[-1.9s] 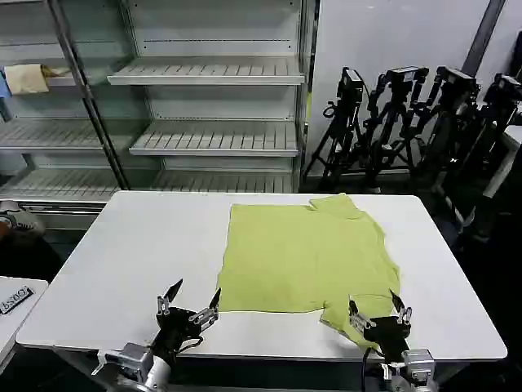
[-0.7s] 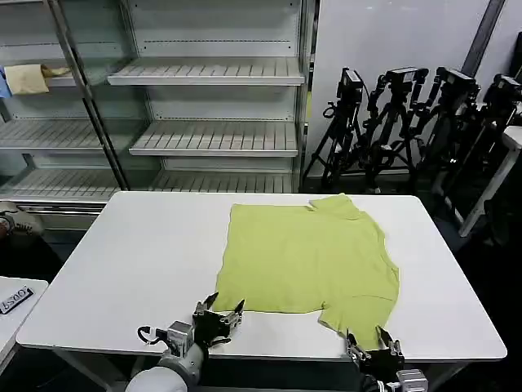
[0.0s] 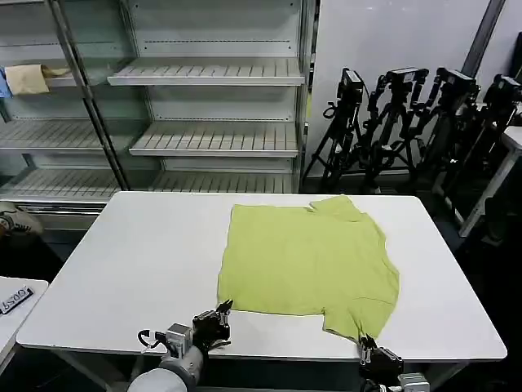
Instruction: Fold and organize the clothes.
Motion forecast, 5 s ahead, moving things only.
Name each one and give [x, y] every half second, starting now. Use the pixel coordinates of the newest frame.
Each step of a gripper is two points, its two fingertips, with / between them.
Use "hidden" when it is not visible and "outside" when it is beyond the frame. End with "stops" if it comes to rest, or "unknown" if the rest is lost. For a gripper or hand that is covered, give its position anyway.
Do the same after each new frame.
lime green t-shirt: [312, 263] [311, 267] [304, 271] [300, 271] [299, 264] stops
robot's left gripper: [230, 305]/[232, 305] [228, 300]/[229, 300] [216, 298]/[218, 299] [216, 294]/[218, 294] [222, 285]/[223, 285] [227, 271]/[228, 272] [226, 262]/[228, 263] [210, 257]/[236, 265] [205, 272]/[232, 278] [218, 288]/[221, 289] [220, 293]/[221, 293]
robot's right gripper: [358, 337]/[358, 337] [360, 332]/[360, 332] [372, 321]/[372, 321] [371, 297]/[371, 297] [367, 282]/[367, 282] [363, 270]/[363, 270] [352, 265]/[352, 265] [334, 269]/[362, 261] [356, 274]/[386, 268] [383, 300]/[396, 299] [386, 306]/[386, 306]

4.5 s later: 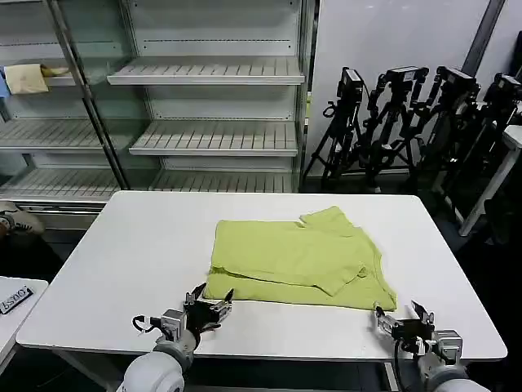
lime green t-shirt: [299, 261] [299, 262] [300, 263] [298, 265] [290, 270] [282, 273] [274, 277] stops
robot's left gripper: [218, 288]/[221, 289] [220, 293]/[221, 293] [221, 295]/[223, 295] [217, 300]/[219, 300] [208, 316]/[210, 316] [199, 318]/[200, 319] [174, 305]/[203, 312] [156, 276]/[186, 281] [161, 244]/[189, 246] [180, 227]/[206, 230] [185, 230]/[209, 233]
robot's right gripper: [383, 300]/[396, 299] [386, 306]/[386, 306] [386, 304]/[386, 304] [386, 306]/[386, 306] [388, 320]/[388, 320] [389, 322]/[389, 322] [370, 305]/[403, 300] [356, 268]/[387, 264] [337, 233]/[365, 230] [324, 216]/[350, 215] [313, 216]/[337, 214]

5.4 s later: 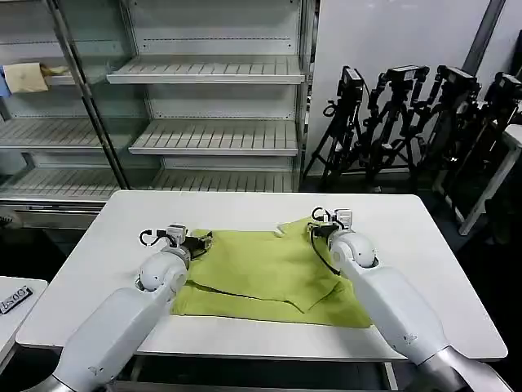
robot's left gripper: [199, 233]/[200, 233] [200, 235]/[201, 235] [203, 233]/[204, 233] [198, 227]/[199, 227] [193, 230]/[195, 230] [191, 244]/[192, 244] [193, 268]/[195, 269] [184, 262]/[209, 269] [174, 266]/[201, 270] [185, 276]/[193, 276] [188, 279]/[191, 278]
robot's right gripper: [319, 221]/[319, 221] [316, 223]/[316, 223] [313, 219]/[313, 219] [319, 203]/[319, 203] [330, 209]/[330, 209] [341, 233]/[341, 233] [342, 261]/[342, 261] [326, 272]/[353, 268] [337, 276]/[365, 272] [345, 286]/[375, 284] [349, 291]/[380, 289]

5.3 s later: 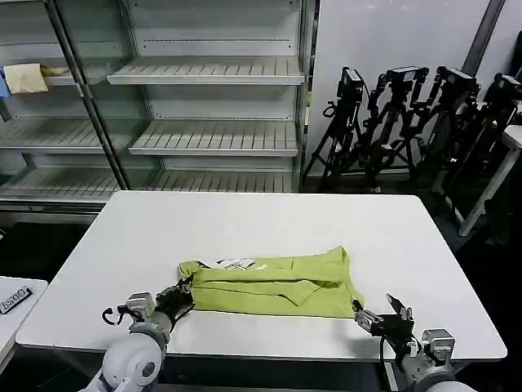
lime green t-shirt: [268, 285] [247, 283] [240, 282] [254, 281] [269, 280] [272, 283] stops
robot's left gripper: [189, 276]/[192, 276] [165, 267]/[167, 267] [167, 247]/[170, 246] [214, 243]/[216, 241] [258, 245]/[260, 244] [275, 260]/[296, 252] [273, 262]/[295, 255] [219, 261]/[242, 255] [215, 270]/[237, 263] [228, 274]/[250, 267] [240, 271]/[240, 271]
robot's right gripper: [351, 292]/[381, 290] [352, 290]/[382, 289] [352, 294]/[382, 293] [356, 298]/[386, 297] [358, 299]/[388, 299] [358, 300]/[388, 299] [357, 299]/[387, 299] [351, 298]/[381, 297] [353, 299]/[382, 298] stops

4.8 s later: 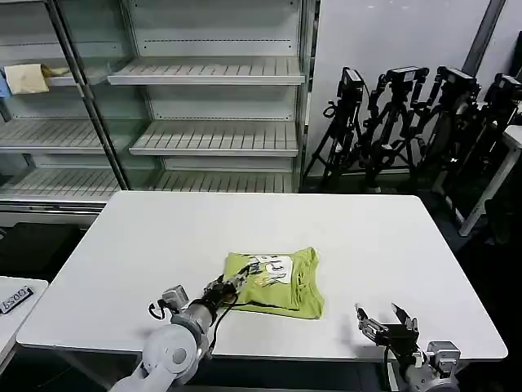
lime green t-shirt: [272, 283] [276, 283] [275, 282] [193, 263] [117, 235] [157, 263] [200, 264] [242, 262] [262, 259] [267, 259] [267, 259]
robot's left gripper: [239, 270]/[240, 270] [241, 268]/[241, 268] [240, 264]/[240, 264] [167, 241]/[168, 241] [119, 213]/[120, 213] [191, 254]/[192, 254] [241, 255]/[242, 256] [284, 255]/[285, 256] [300, 240]/[326, 253] [287, 231]/[313, 238] [211, 226]/[238, 226]
robot's right gripper: [356, 300]/[386, 300] [355, 299]/[386, 299] [357, 299]/[388, 299] [349, 293]/[379, 293] [338, 289]/[367, 288] [347, 297]/[376, 297] [354, 302]/[383, 302] [357, 303]/[387, 305] [357, 301]/[387, 302] [348, 289]/[377, 289] [325, 257]/[350, 260]

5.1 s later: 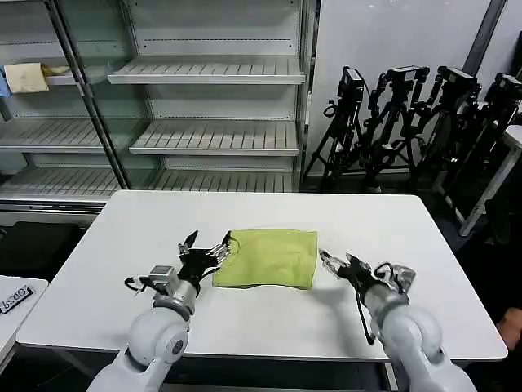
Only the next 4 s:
robot's left gripper: [203, 230]/[231, 230] [186, 241]/[215, 240] [182, 243]/[211, 243] [183, 245]/[212, 244] [183, 244]/[212, 243] [180, 239]/[210, 239] [179, 241]/[211, 244] [178, 252]/[210, 256] [175, 257]/[207, 261]
robot's right gripper: [320, 250]/[344, 253] [304, 227]/[325, 233] [301, 224]/[324, 225] [296, 225]/[319, 217] [296, 223]/[318, 214] [309, 210]/[335, 203] [334, 240]/[364, 236] [345, 260]/[376, 256] [345, 265]/[378, 261]

